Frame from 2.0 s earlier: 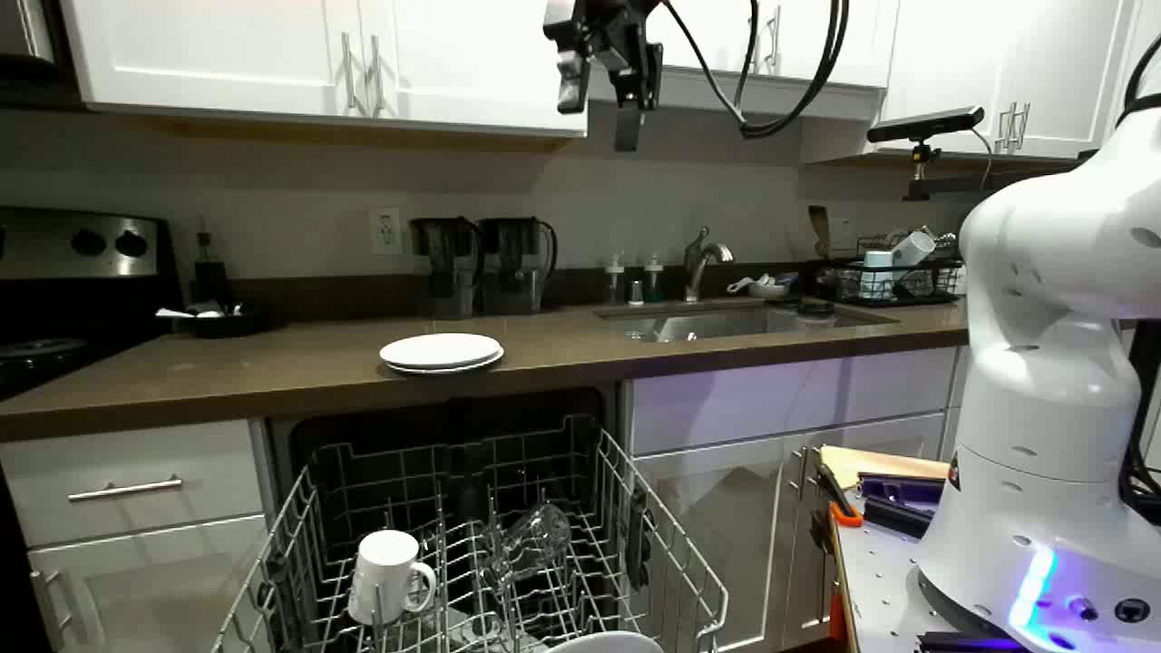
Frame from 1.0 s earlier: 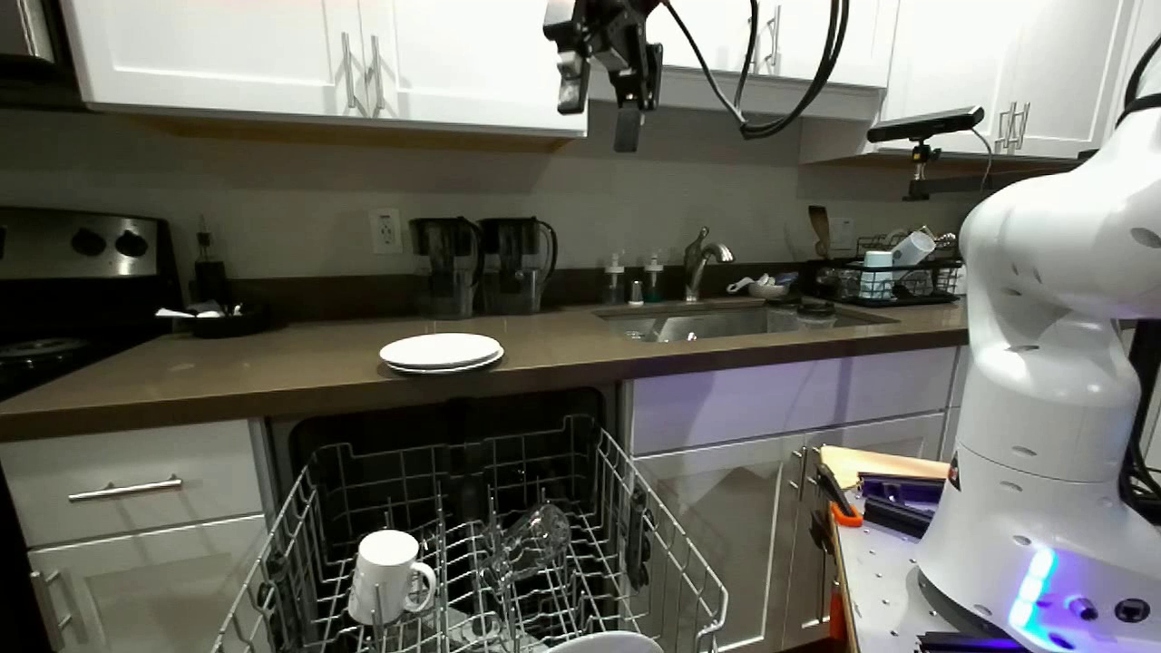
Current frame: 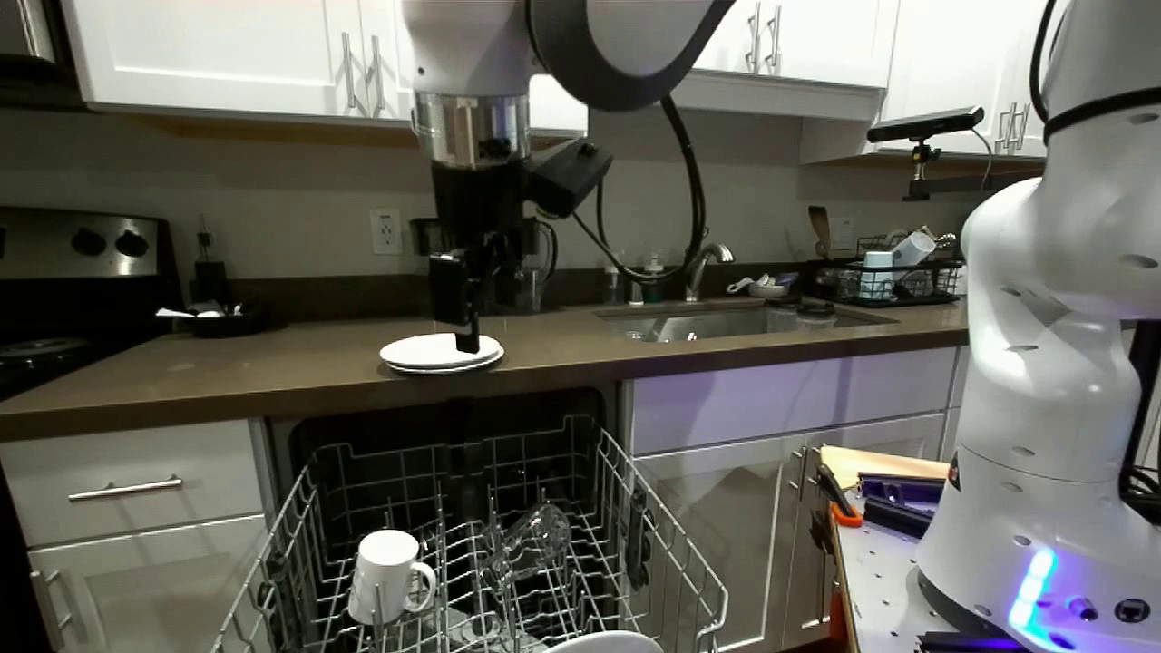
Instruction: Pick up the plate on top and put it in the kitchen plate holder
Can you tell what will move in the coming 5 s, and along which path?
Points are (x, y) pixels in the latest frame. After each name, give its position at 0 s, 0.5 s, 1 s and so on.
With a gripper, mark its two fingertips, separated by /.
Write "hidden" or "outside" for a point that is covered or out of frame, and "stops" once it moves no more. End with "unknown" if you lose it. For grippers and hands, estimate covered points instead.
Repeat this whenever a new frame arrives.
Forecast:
gripper: (505, 305)/(469, 347) (459, 286)/(430, 341) (449, 303)/(421, 358) (445, 378)/(429, 442) (411, 371)/(398, 432) (413, 330)/(404, 391) (411, 315)/(407, 372) (420, 309)/(419, 363) (419, 320)/(419, 363) (415, 320)/(415, 364) (413, 331)/(412, 366)

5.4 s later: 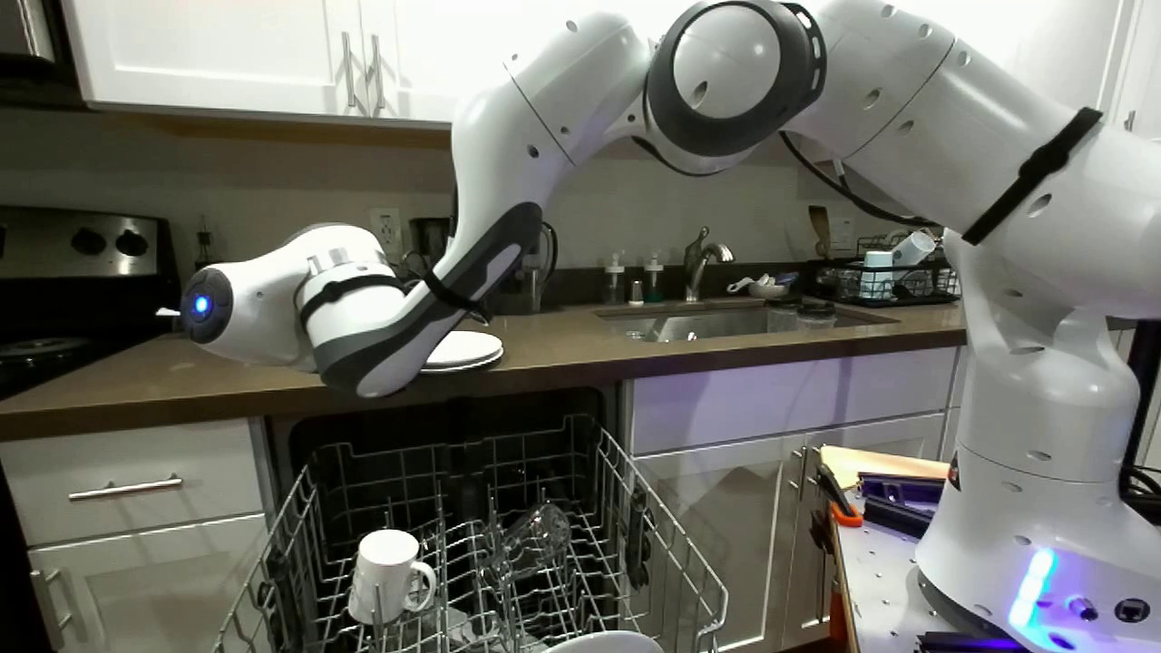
gripper: (413, 353)/(412, 366) (407, 360)/(406, 365) (401, 360)/(400, 366) (409, 359)/(408, 365) (406, 358)/(405, 363) (405, 357)/(404, 362) (403, 361)/(403, 367) (404, 354)/(402, 382) (397, 333)/(395, 386) (399, 343)/(399, 374) (400, 359)/(400, 363)

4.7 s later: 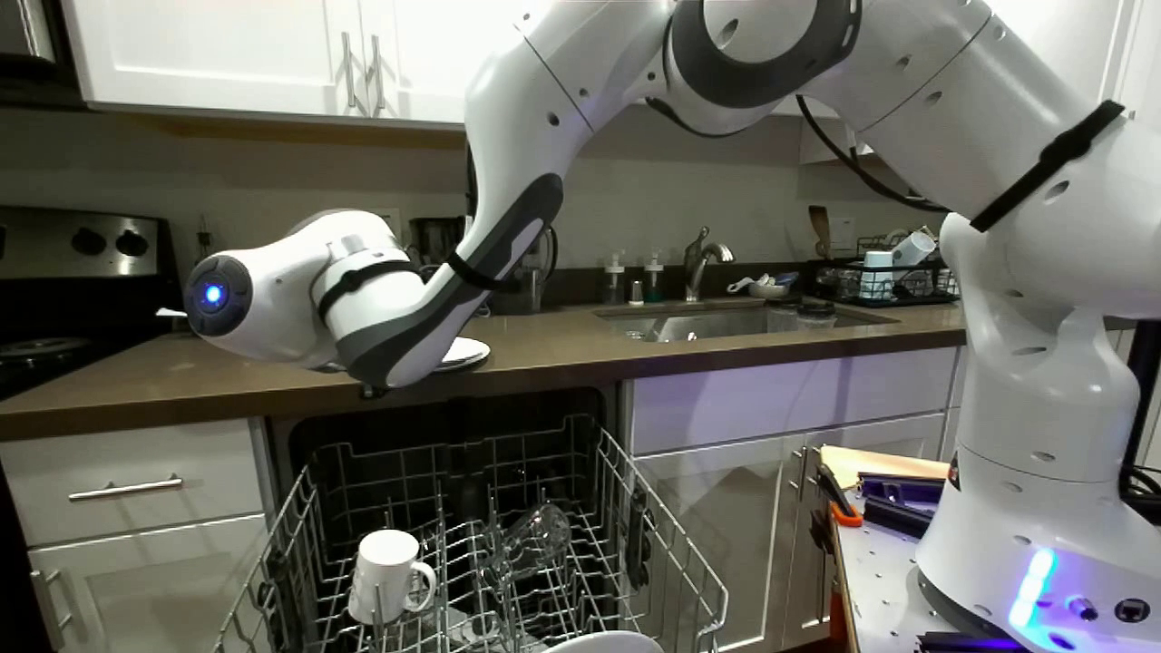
white plate: (426, 354) (423, 347) (426, 350) (434, 346) (442, 342) (459, 342) (486, 361) (492, 384) (491, 409) (490, 432) (498, 433)
gripper: (400, 347)/(399, 369) (401, 360)/(401, 363) (400, 360)/(400, 364) (410, 357)/(410, 361) (418, 353)/(417, 357) (429, 360)/(428, 364) (455, 386)/(454, 390) (491, 410)/(491, 415) (476, 421)/(475, 426) (473, 419)/(472, 423) (485, 418)/(484, 422)

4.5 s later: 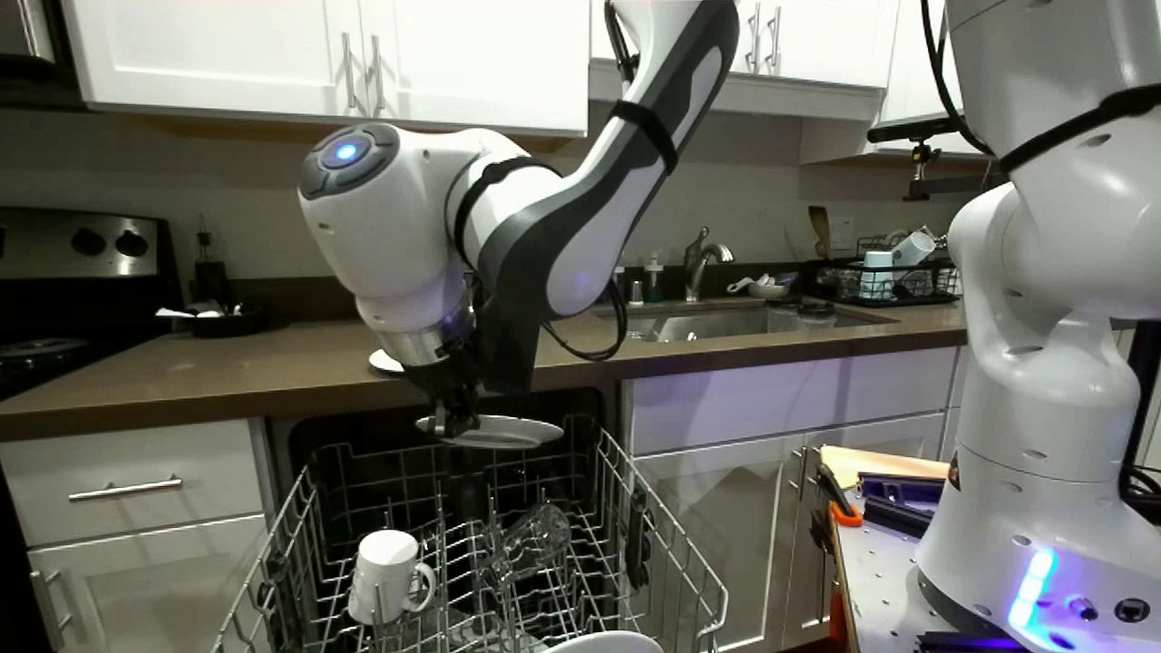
white plate: (490, 432) (497, 433) (504, 434) (507, 452) (516, 470) (531, 487) (529, 501) (534, 505) (541, 518) (549, 541) (556, 558)
gripper: (472, 419)/(471, 423) (485, 418)/(484, 422) (485, 419)/(484, 423) (489, 431)/(489, 435) (501, 460)/(500, 464) (522, 459)/(522, 463) (527, 456)/(528, 459) (532, 456)/(533, 458) (538, 471)/(539, 473) (543, 491)/(544, 493) (551, 505)/(552, 506)

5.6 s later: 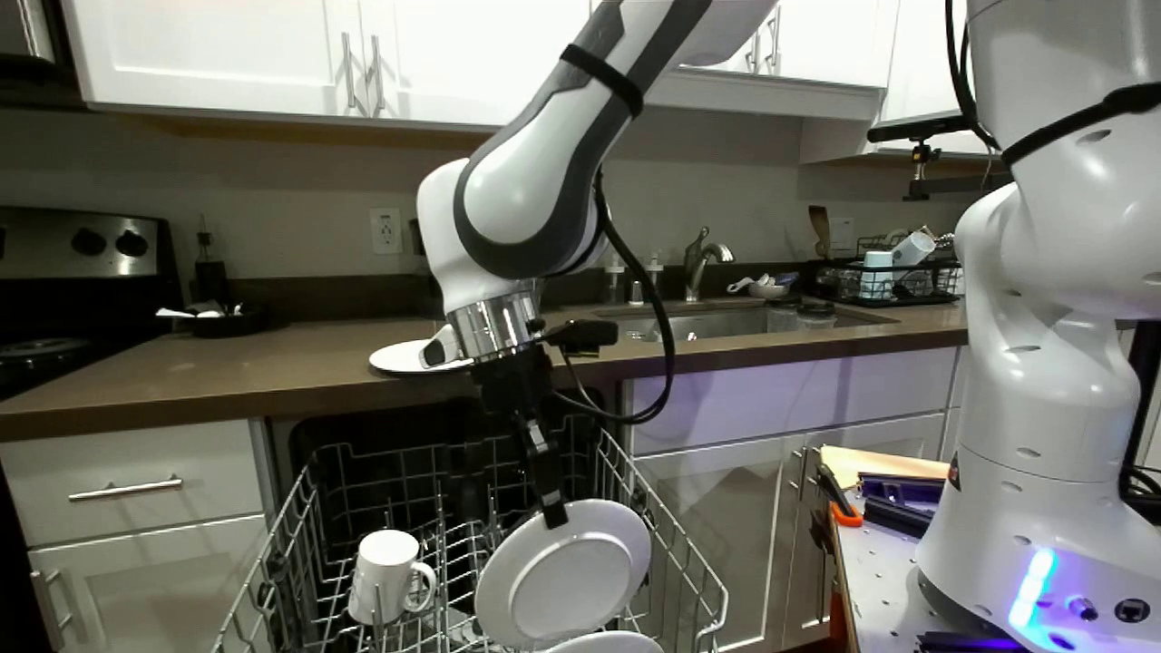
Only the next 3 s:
white plate: (564, 573) (563, 580) (562, 600) (565, 621) (569, 637) (569, 649) (568, 651)
gripper: (557, 522)/(558, 523) (556, 526)/(557, 528) (552, 543)/(552, 545) (563, 569)/(564, 571) (557, 587)/(558, 589) (570, 615)/(571, 617) (577, 609)/(584, 629)

